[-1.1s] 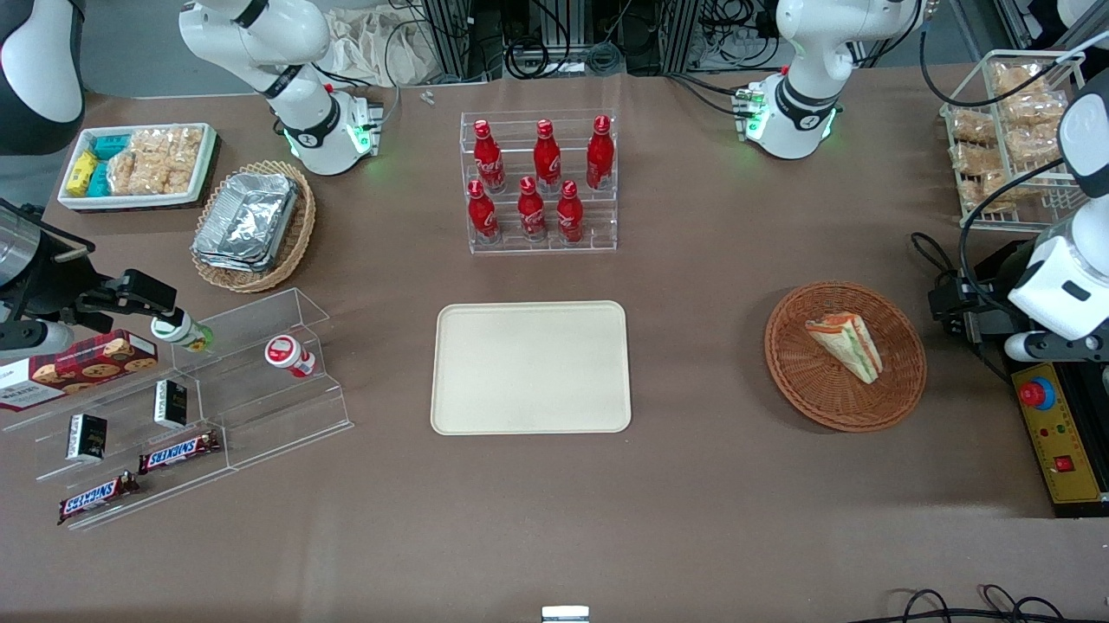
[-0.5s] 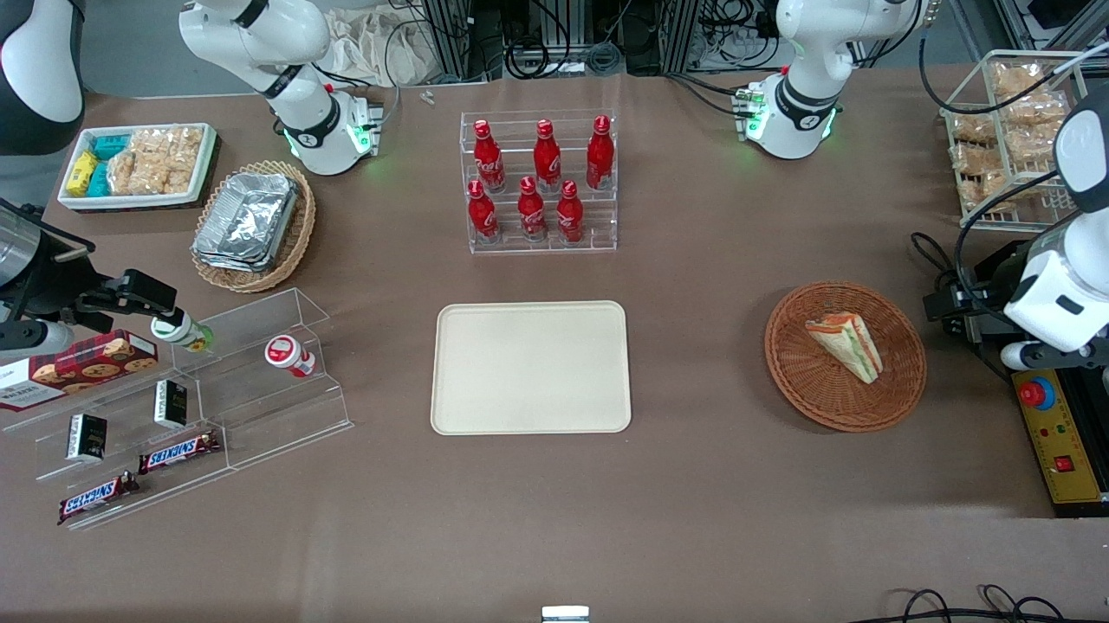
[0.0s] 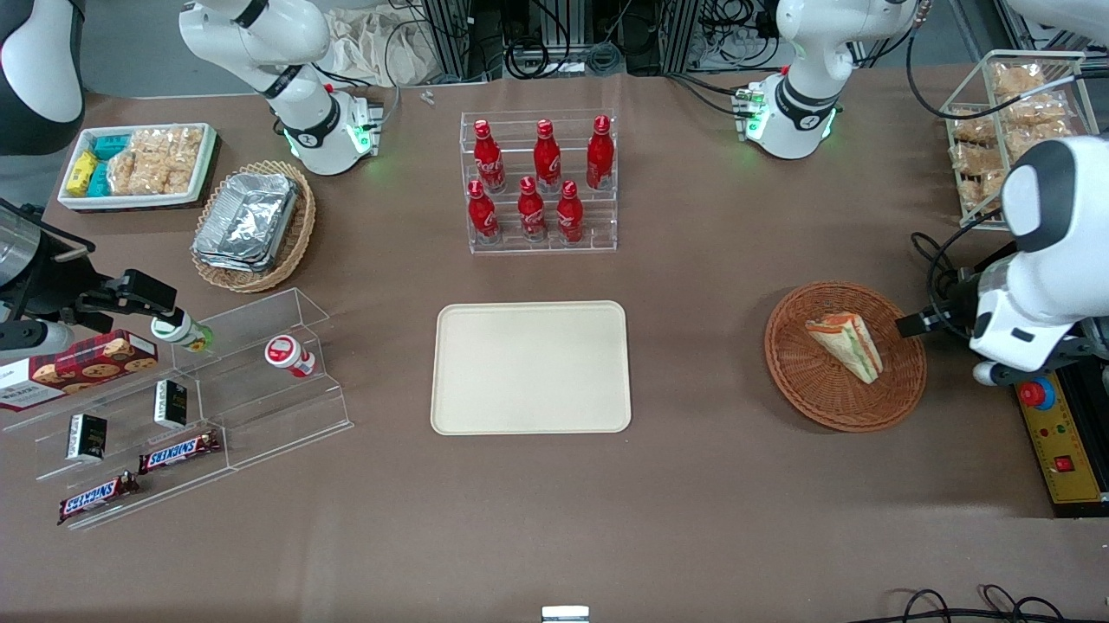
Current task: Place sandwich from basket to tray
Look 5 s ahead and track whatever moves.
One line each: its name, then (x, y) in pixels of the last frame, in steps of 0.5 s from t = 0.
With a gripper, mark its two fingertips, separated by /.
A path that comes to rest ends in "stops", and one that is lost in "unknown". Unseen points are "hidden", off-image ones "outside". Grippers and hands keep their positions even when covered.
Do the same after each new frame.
wrapped triangular sandwich: (846, 344) (846, 344) (846, 344) (846, 344) (846, 346) (861, 344) (889, 329) (818, 323) (716, 336) hidden hidden
gripper: (902, 330)/(956, 310) (865, 346)/(903, 315) (851, 348)/(882, 315) (843, 356)/(872, 322) (843, 353)/(857, 335) (855, 354)/(861, 344) (915, 326)/(921, 319) (808, 302)/(816, 300) (655, 334)/(662, 334) (611, 354)/(617, 354) (594, 348)/(602, 348)

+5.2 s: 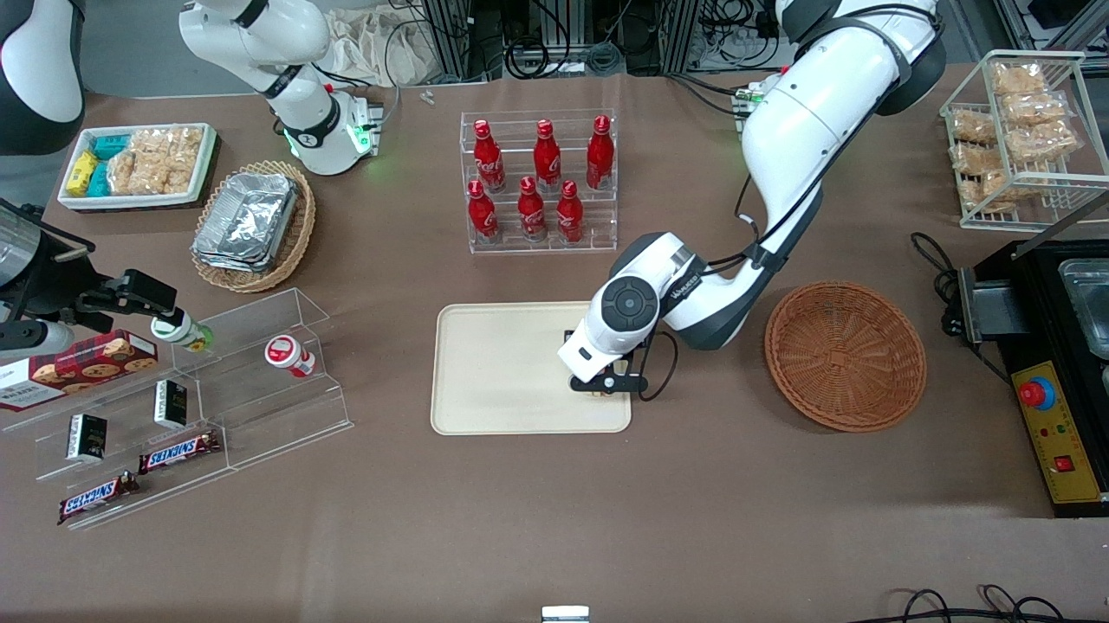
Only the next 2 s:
gripper: (587, 349)/(610, 349) (579, 357)/(627, 356) (684, 374)/(740, 359) (796, 365)/(858, 351) (889, 342)/(954, 340)

